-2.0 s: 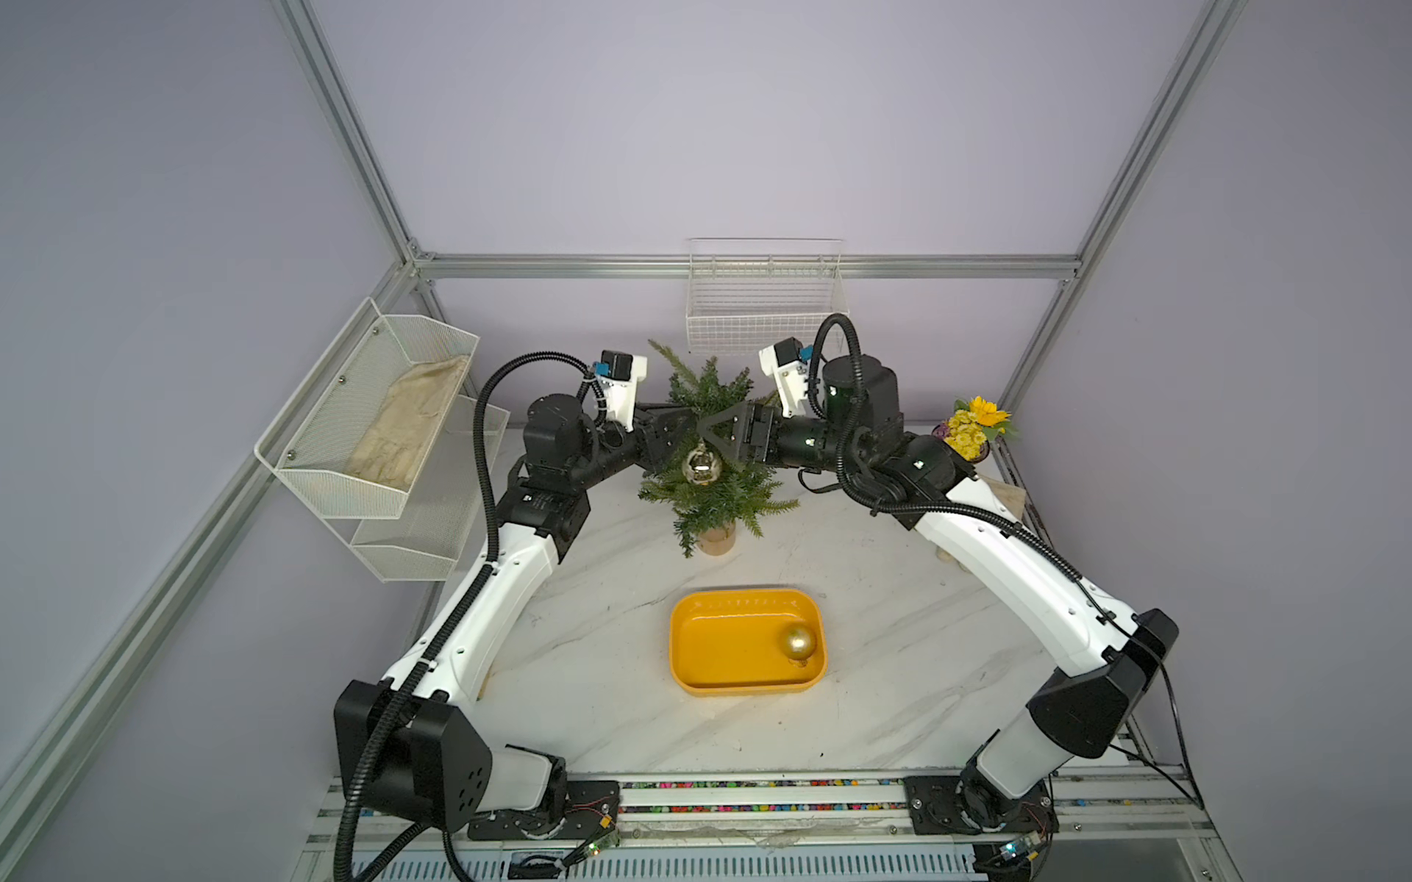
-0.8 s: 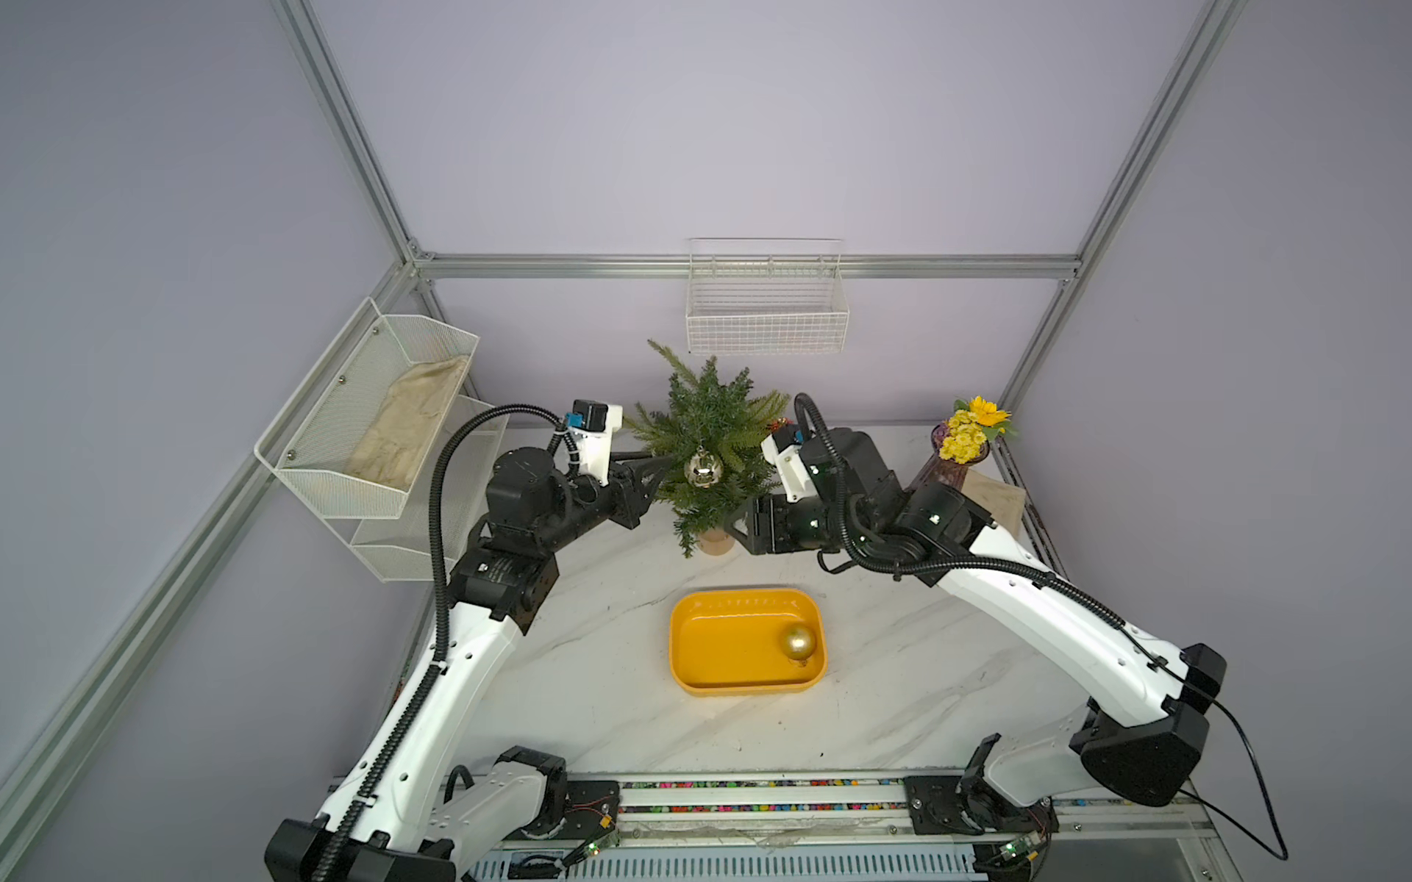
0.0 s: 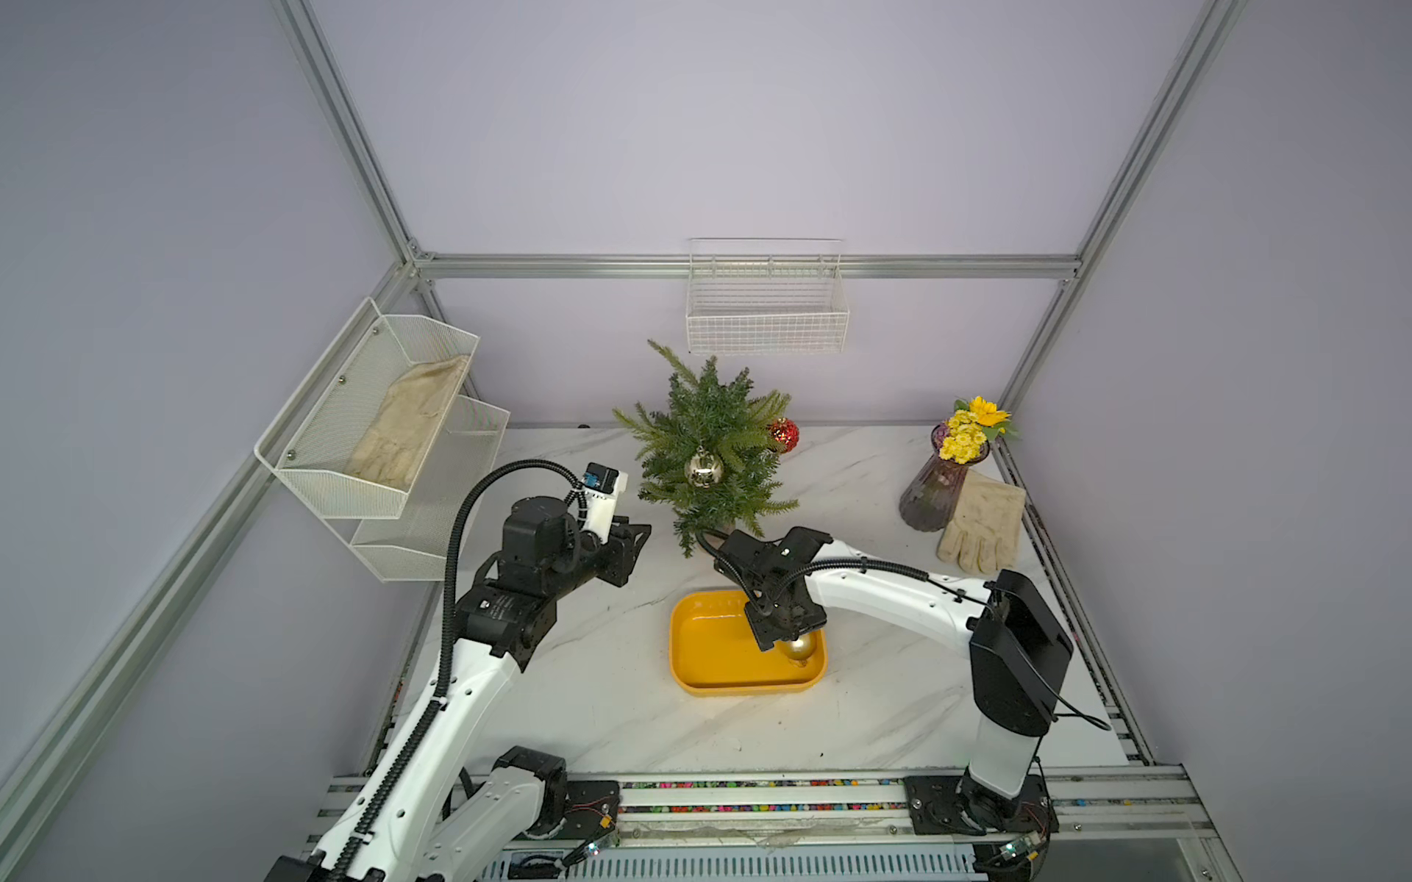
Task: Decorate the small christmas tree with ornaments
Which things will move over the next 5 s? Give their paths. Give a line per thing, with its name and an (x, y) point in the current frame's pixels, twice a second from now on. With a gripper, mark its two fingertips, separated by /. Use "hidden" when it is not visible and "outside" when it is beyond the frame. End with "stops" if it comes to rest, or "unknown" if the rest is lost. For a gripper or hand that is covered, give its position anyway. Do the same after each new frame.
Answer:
matte gold ball ornament: (797, 642) (799, 648) (799, 656) (770, 634) hidden hidden (715, 617) (715, 617) hidden hidden hidden
robot's right gripper: (767, 636)/(800, 623) (780, 654)/(815, 635) (780, 663)/(813, 644) (752, 638)/(784, 624) (730, 633)/(770, 621) (731, 625)/(774, 619) (711, 617)/(751, 621) (700, 614)/(740, 618) (725, 619)/(764, 622) (739, 626)/(776, 628) (747, 623)/(779, 625)

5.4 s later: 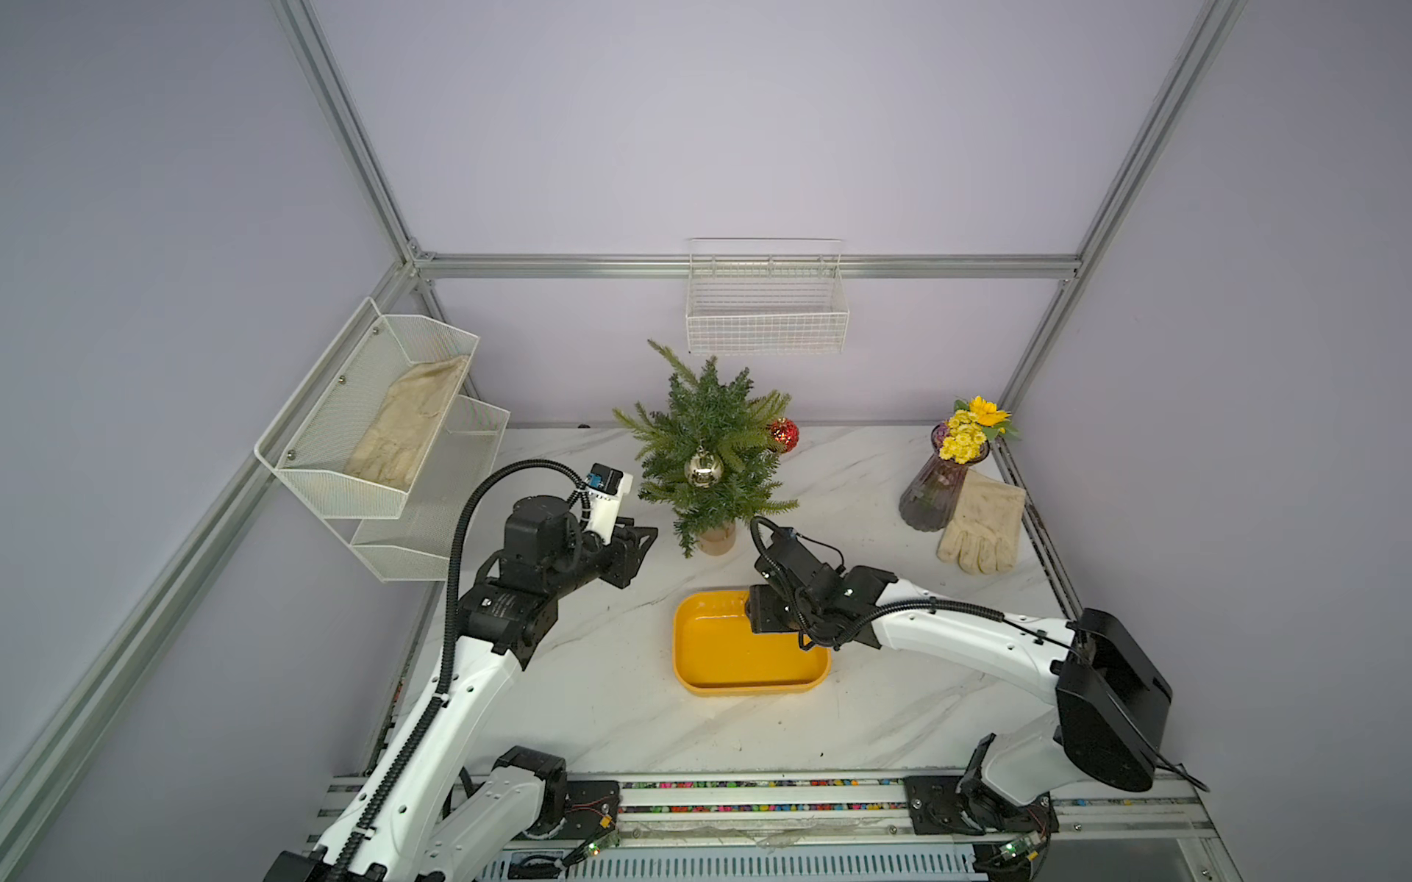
matte gold ball ornament: (761, 611) (763, 579) (757, 541) (743, 522) (740, 514) (737, 510) (739, 502) (742, 511) (745, 522) (749, 530) (751, 539)
robot's right gripper: (749, 607)/(779, 605) (749, 596)/(777, 590) (743, 550)/(764, 543) (724, 530)/(744, 525) (728, 520)/(747, 517) (723, 518)/(741, 516) (725, 508)/(743, 507) (727, 514)/(746, 512) (730, 525)/(748, 523) (737, 536)/(755, 534) (738, 548)/(756, 546)

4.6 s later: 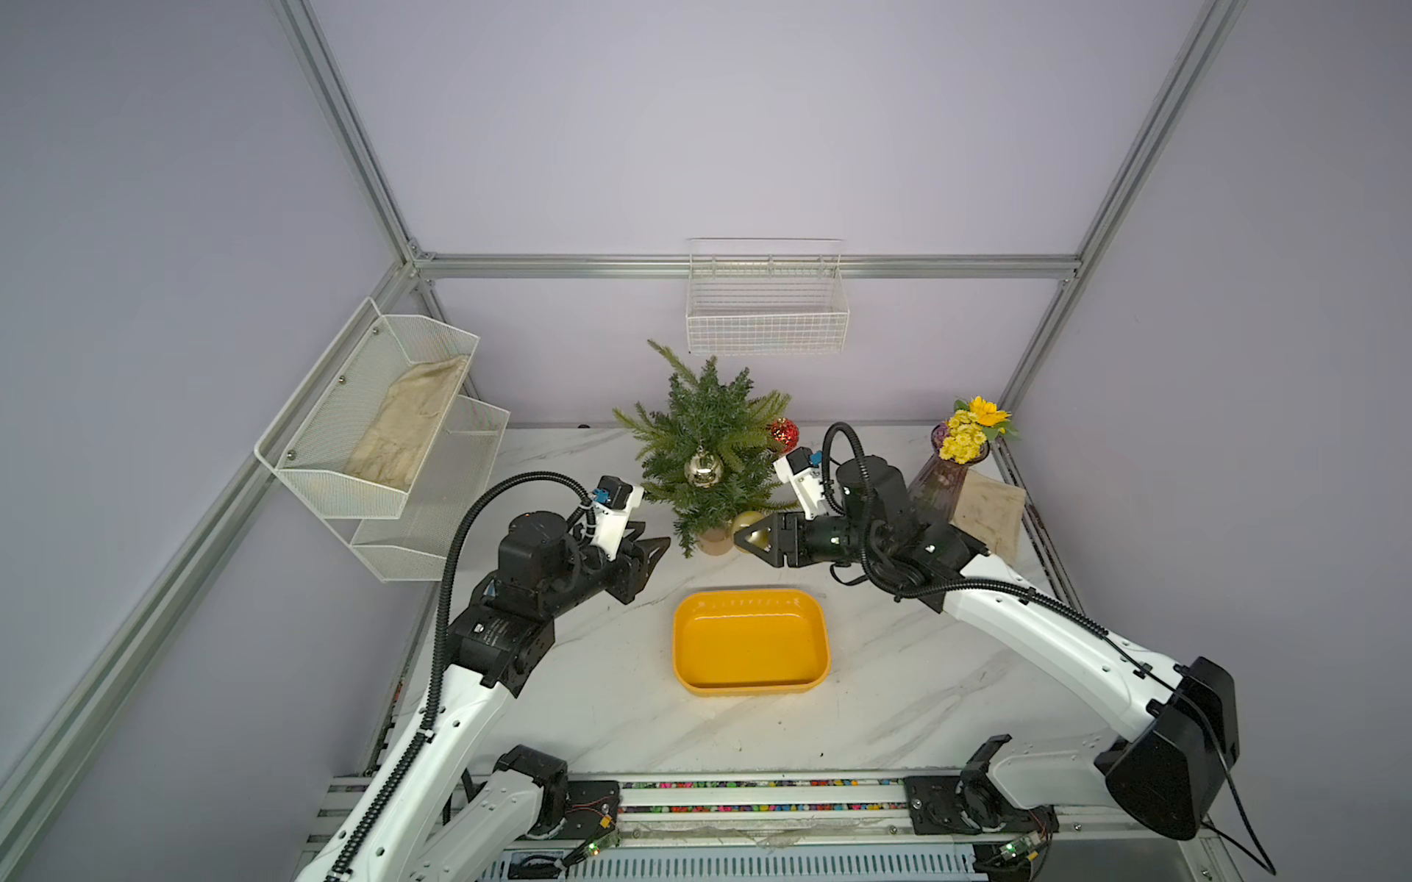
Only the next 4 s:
matte gold ball ornament: (750, 531) (750, 541) (736, 545) (722, 545) (720, 550) (719, 547) (718, 544) (730, 556) (730, 556)
robot's left gripper: (646, 527)/(669, 541) (646, 527)/(669, 541) (647, 527)/(669, 542) (636, 522)/(669, 539) (591, 538)/(649, 540) (546, 546)/(604, 543) (527, 542)/(584, 538) (541, 544)/(595, 542) (541, 542)/(596, 540)
robot's right gripper: (737, 538)/(755, 536) (738, 550)/(756, 548) (728, 554)/(750, 552) (735, 547)/(761, 546) (807, 515)/(853, 522) (862, 519)/(913, 525) (904, 511)/(956, 520) stops

